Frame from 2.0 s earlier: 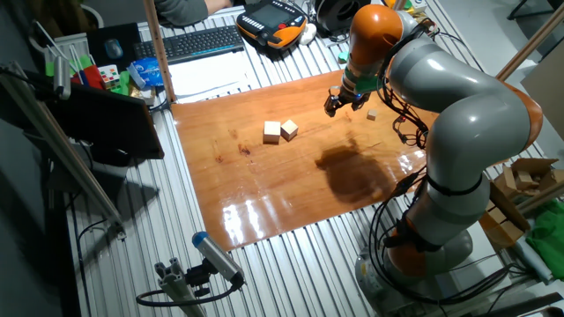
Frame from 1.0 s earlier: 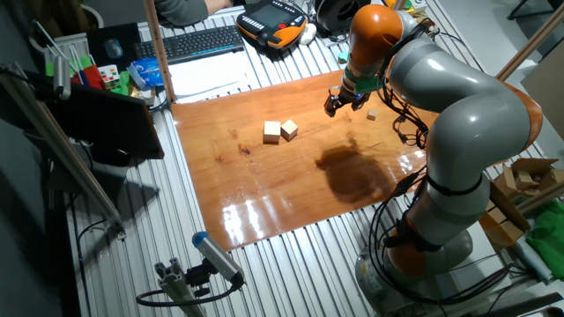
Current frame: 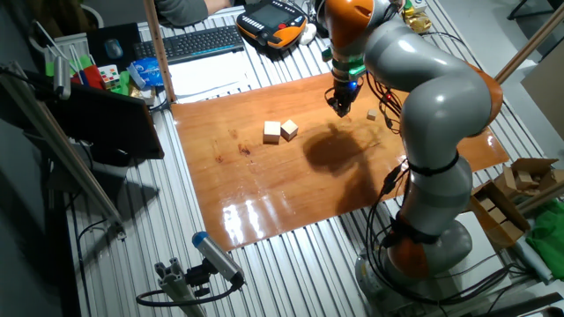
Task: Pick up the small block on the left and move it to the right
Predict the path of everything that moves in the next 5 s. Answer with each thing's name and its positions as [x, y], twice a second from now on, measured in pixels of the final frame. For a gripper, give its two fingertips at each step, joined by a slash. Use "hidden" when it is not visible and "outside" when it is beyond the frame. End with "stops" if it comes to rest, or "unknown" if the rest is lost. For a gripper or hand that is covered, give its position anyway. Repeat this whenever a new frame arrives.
gripper: [339, 114]/[343, 112] [341, 113]/[341, 113] [341, 113]/[341, 113] [341, 113]/[341, 113] [342, 111]/[342, 111] [346, 103]/[352, 99] [348, 101]/[360, 92] [357, 104]/[369, 94] [361, 107]/[373, 98] [364, 111]/[376, 101] [366, 113]/[377, 103]

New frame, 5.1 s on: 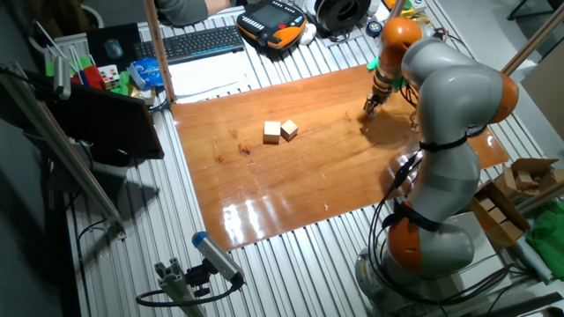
small wooden block: [372, 115] [372, 115] [372, 115] [372, 115] [371, 115] [368, 115] [364, 114] [358, 114] [349, 119] [340, 124] [337, 126]
gripper: [366, 111]/[378, 101] [367, 111]/[378, 101] [365, 112]/[376, 101] [364, 114]/[375, 104] [364, 117]/[374, 107] [366, 117]/[372, 112] [363, 115]/[368, 111] [356, 117]/[362, 113] [348, 120]/[354, 117] [337, 125]/[344, 122] [336, 125]/[344, 123]

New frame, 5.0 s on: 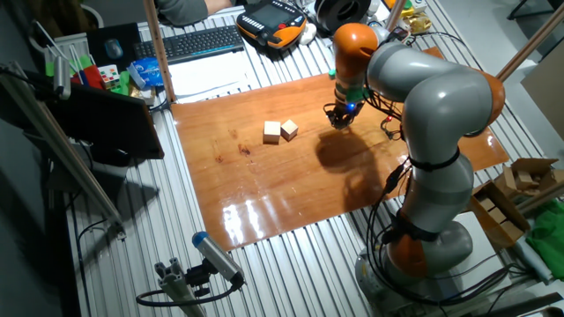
small wooden block: [337, 126] [337, 128] [335, 131] [336, 131] [336, 132] [336, 132] [331, 132] [317, 135] [305, 140] [295, 145] [291, 153]
gripper: [336, 125]/[344, 123] [335, 127]/[342, 125] [334, 131]/[341, 129] [335, 131]/[342, 129] [335, 132]/[342, 129] [335, 132]/[342, 128] [328, 130]/[335, 127] [315, 134]/[322, 132] [302, 141]/[310, 139] [289, 148]/[296, 146] [285, 149]/[297, 147]

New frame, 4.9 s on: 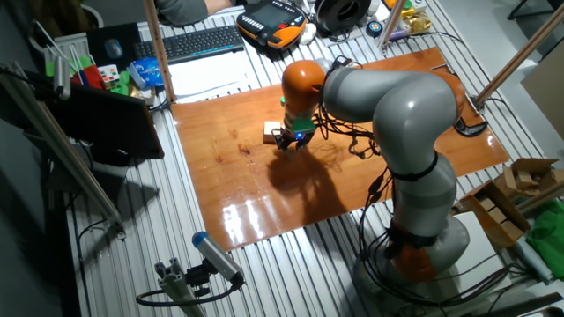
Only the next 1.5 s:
gripper: [286, 149]/[296, 147] [293, 145]/[299, 143] [309, 132]/[309, 132] [324, 124]/[324, 124]

